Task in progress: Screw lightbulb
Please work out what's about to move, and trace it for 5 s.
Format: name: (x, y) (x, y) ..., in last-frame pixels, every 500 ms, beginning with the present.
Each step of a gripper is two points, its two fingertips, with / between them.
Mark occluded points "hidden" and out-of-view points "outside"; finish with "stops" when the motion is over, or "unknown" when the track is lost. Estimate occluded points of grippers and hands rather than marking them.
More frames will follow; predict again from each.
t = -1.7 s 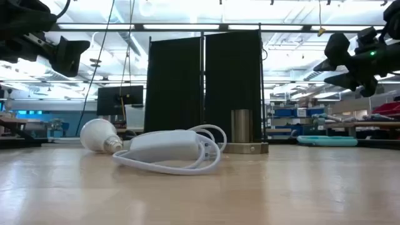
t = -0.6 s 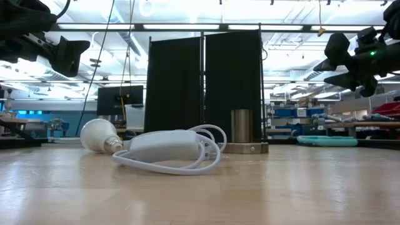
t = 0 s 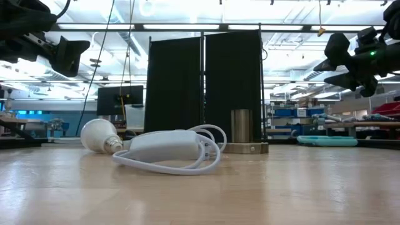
robot's left gripper: (87, 44)/(55, 18) (87, 44)/(55, 18) (87, 44)/(55, 18) (88, 44)/(55, 18) (88, 44)/(55, 19) (87, 44)/(55, 18) (87, 44)/(55, 18) (89, 44)/(59, 22) (90, 39)/(60, 14) (94, 27)/(70, 1) (113, 35)/(100, 14)
robot's right gripper: (315, 70)/(325, 80) (315, 70)/(325, 80) (314, 70)/(324, 80) (314, 70)/(324, 80) (315, 70)/(325, 80) (315, 70)/(325, 80) (316, 62)/(326, 73) (305, 43)/(306, 57) (307, 30)/(301, 48) (298, 26)/(293, 46) outside/(254, 14)

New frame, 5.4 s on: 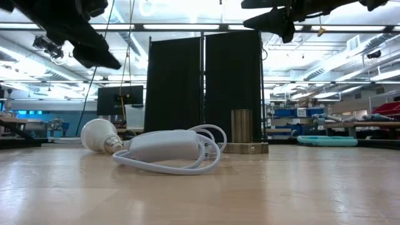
white light bulb: (101, 136) (101, 136) (101, 136) (101, 136) (101, 136) (107, 136) (119, 136) (129, 136) (134, 135) (132, 135) (139, 135)
robot's left gripper: (119, 64)/(105, 44) (66, 106)/(65, 86) (76, 125)/(89, 115) (92, 123)/(109, 110) (83, 146)/(100, 139) (87, 142)/(103, 140) (100, 137)/(112, 139) (105, 142)/(118, 136) (110, 139)/(128, 131) (114, 138)/(133, 132) (122, 136)/(141, 130)
robot's right gripper: (243, 6)/(244, 23) (246, 18)/(247, 33) (246, 17)/(247, 31) (246, 13)/(246, 29) stops

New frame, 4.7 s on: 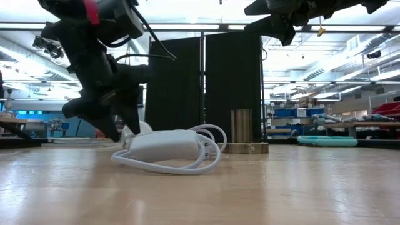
white light bulb: (138, 135) (140, 135) (137, 135) (135, 135) (132, 136) (177, 86) (215, 58) (236, 62) (244, 73) (240, 84) (239, 91)
robot's left gripper: (119, 137)/(139, 129) (120, 137)/(138, 132) (119, 130)/(135, 129) (117, 143)/(131, 145) (124, 142)/(132, 144) (167, 100)/(174, 97) (214, 64)/(221, 56) (235, 75)/(242, 68) (246, 82)/(254, 77) (240, 94)/(249, 91) (239, 101)/(247, 99)
robot's right gripper: (246, 12)/(245, 29) (246, 11)/(245, 28) (246, 11)/(245, 27) (246, 11)/(245, 28) (246, 14)/(245, 30) (247, 26)/(251, 38) (257, 50)/(263, 60) (257, 63)/(264, 71) (258, 68)/(265, 76) (253, 85)/(260, 91) (264, 95)/(269, 100)

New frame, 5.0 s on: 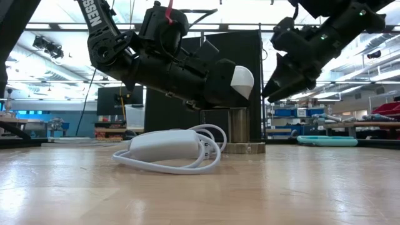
robot's left gripper: (239, 101)/(247, 99) (239, 104)/(248, 102) (235, 101)/(245, 99) (235, 98)/(244, 95) (229, 97)/(237, 95) (210, 98)/(218, 94) (202, 114)/(210, 112) (218, 118)/(226, 118) (226, 123)/(234, 122) (232, 131)/(240, 130) (235, 126)/(243, 124)
robot's right gripper: (264, 95)/(269, 100) (265, 102)/(270, 108) (263, 101)/(267, 107) (264, 101)/(268, 108) (265, 102)/(268, 109) (269, 106)/(270, 113) (275, 113)/(276, 120) (274, 109)/(274, 117) (271, 100)/(267, 108) (267, 104)/(262, 109) (258, 111)/(252, 116)

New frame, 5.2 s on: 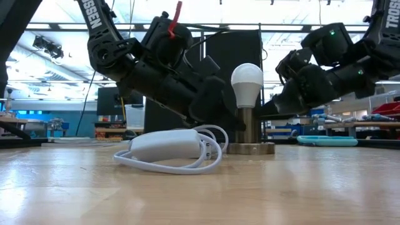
white light bulb: (247, 89) (246, 90) (246, 91) (242, 94) stops
robot's left gripper: (236, 123)/(244, 122) (235, 117)/(245, 116) (236, 127)/(246, 127) (241, 118)/(252, 117) (241, 119)/(252, 119) (241, 118)/(252, 118) (240, 119)/(250, 119) (241, 119)/(250, 119) (241, 120)/(249, 120) stops
robot's right gripper: (255, 112)/(251, 117) (257, 115)/(252, 120) (258, 118)/(254, 123) (260, 120)/(255, 125) (265, 128)/(260, 131) (268, 125)/(263, 129) (265, 129)/(261, 132) (266, 99)/(262, 105) (254, 88)/(250, 96) (256, 65)/(251, 76) (247, 71)/(237, 83)

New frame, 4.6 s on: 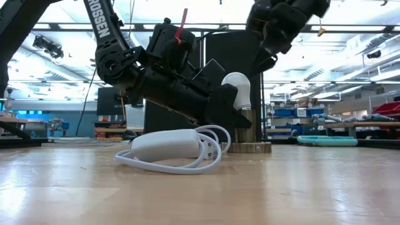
white light bulb: (238, 94) (240, 93) (242, 92) (242, 92) (241, 91) (242, 91) (248, 91) (247, 91) (247, 91) (247, 91) (253, 92)
robot's right gripper: (255, 64)/(249, 76) (247, 74)/(237, 86) (245, 81)/(233, 94) (244, 88)/(233, 100) (245, 90)/(236, 98) (249, 91)/(240, 99) (257, 90)/(248, 97) (259, 90)/(249, 96) (258, 90)/(252, 97) (254, 93)/(250, 98) (251, 92)/(244, 98)

